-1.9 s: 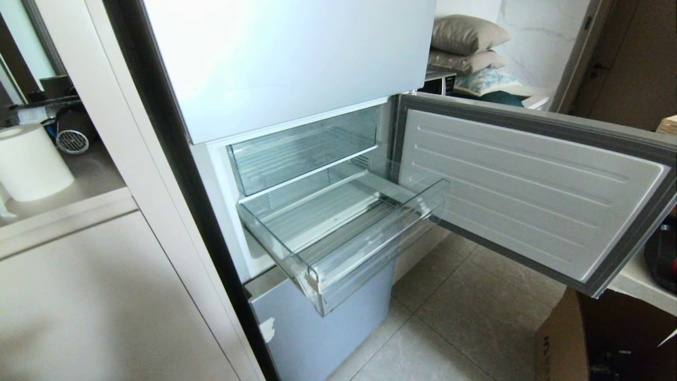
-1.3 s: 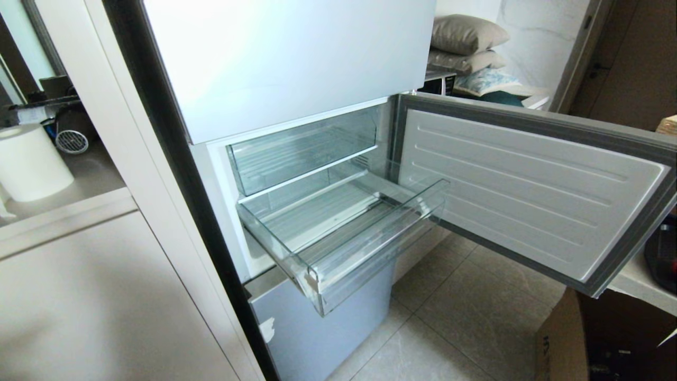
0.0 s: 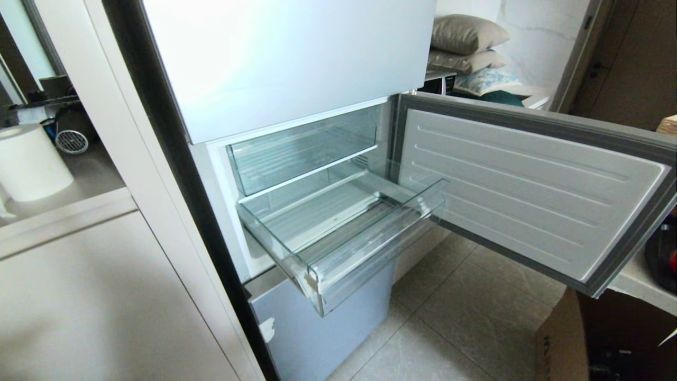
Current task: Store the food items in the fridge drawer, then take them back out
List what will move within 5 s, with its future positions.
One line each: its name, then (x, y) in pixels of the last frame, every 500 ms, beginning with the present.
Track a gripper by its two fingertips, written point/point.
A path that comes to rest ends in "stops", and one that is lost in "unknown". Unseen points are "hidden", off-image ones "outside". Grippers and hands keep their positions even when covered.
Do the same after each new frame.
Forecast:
clear plastic fridge drawer: (341, 228) (341, 228) (341, 228) (341, 228) (341, 228) (341, 228) (341, 228) (341, 228) (358, 229) (425, 236) (500, 248)

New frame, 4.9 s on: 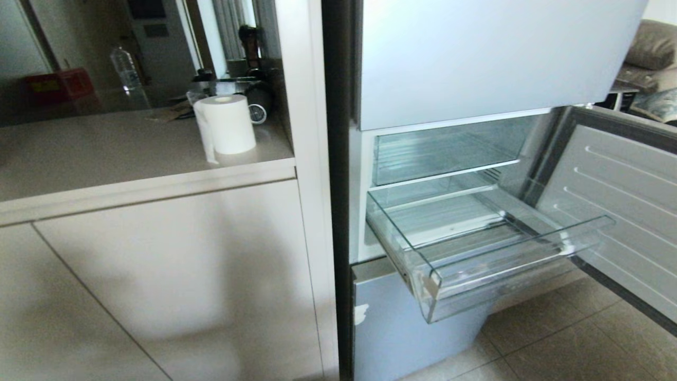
small orange pumpkin: hidden hidden (652, 267) (608, 251) (580, 240) (574, 242) (571, 246) (568, 249) stops
clear plastic fridge drawer: (474, 240) (559, 267) (582, 275) stops
robot's right gripper: outside outside (634, 260)/(676, 258) (586, 245)/(624, 247) (562, 235)/(598, 237) (557, 235)/(593, 239) (551, 238)/(585, 243) (546, 236)/(587, 244) (550, 228)/(599, 237) (593, 224)/(627, 230) (663, 239)/(664, 239)

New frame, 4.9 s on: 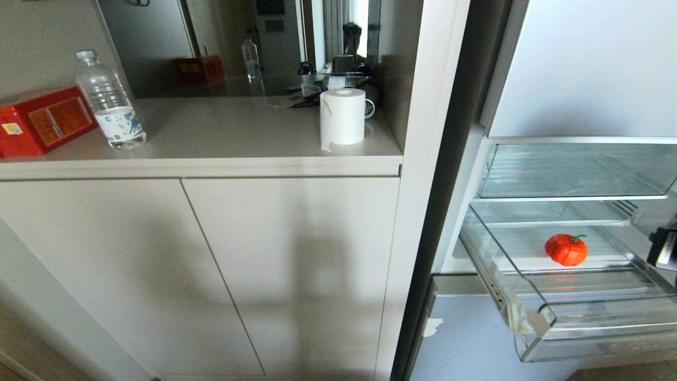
small orange pumpkin: (566, 250) (562, 249) (511, 234) (459, 220) (381, 210) (370, 209) stops
clear plastic fridge drawer: (582, 275) (578, 274) (528, 258) (478, 241) (392, 226) (380, 226) stops
robot's right gripper: (656, 234)/(658, 234) (448, 130)/(448, 131) outside outside outside outside outside outside outside outside outside

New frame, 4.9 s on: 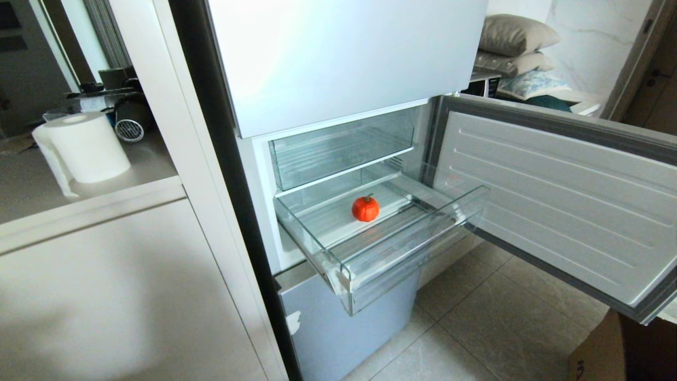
robot's right gripper: outside outside outside outside outside outside outside outside/(446, 146) outside stops

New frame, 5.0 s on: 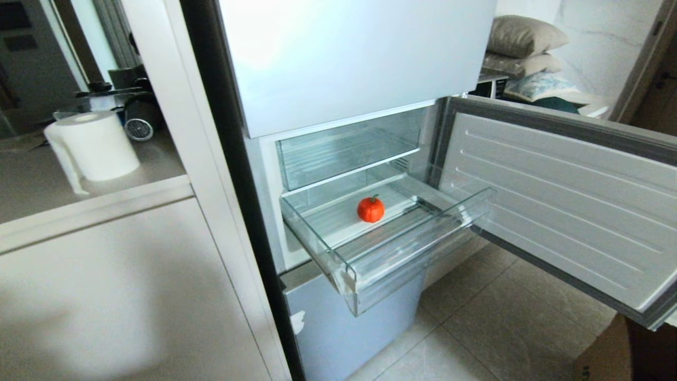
small orange pumpkin: (371, 210) (455, 219) (552, 244) (563, 249) stops
round red fruit: hidden hidden hidden (622, 254) (583, 239) (554, 259) (543, 267) stops
clear plastic fridge drawer: (382, 228) (476, 241) (569, 270) (579, 274) stops
robot's right gripper: outside outside outside (592, 250)/(628, 247) (551, 228)/(582, 227) (529, 245)/(561, 245) (527, 247)/(565, 247) (560, 238)/(611, 237) (640, 267)/(671, 267) (671, 357)/(672, 357) (638, 362)/(639, 362)

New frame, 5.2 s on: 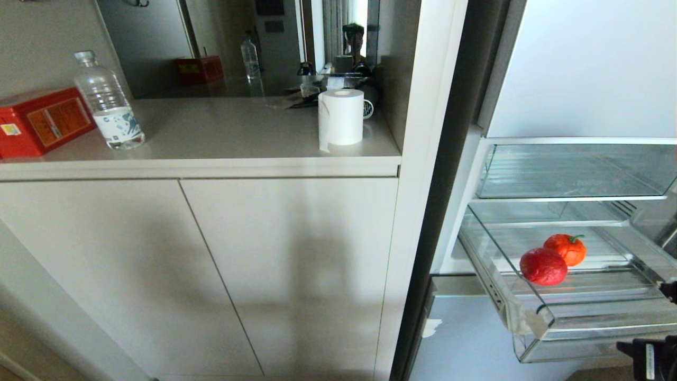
small orange pumpkin: (565, 250) (542, 227) (518, 201) (511, 196) (493, 192) (438, 184) (383, 177) (327, 177) (300, 179) stops
round red fruit: (543, 267) (516, 236) (496, 205) (491, 199) (473, 195) (418, 190) (364, 184) (307, 186) (279, 188) stops
clear plastic fridge drawer: (581, 275) (568, 253) (554, 226) (550, 219) (531, 214) (469, 205) (407, 196) (346, 195) (317, 197) stops
robot's right gripper: (623, 343)/(624, 344) (583, 293)/(584, 293) (524, 249)/(525, 249) (541, 263)/(542, 263) (621, 315)/(623, 315) (673, 352)/(674, 352) outside outside stops

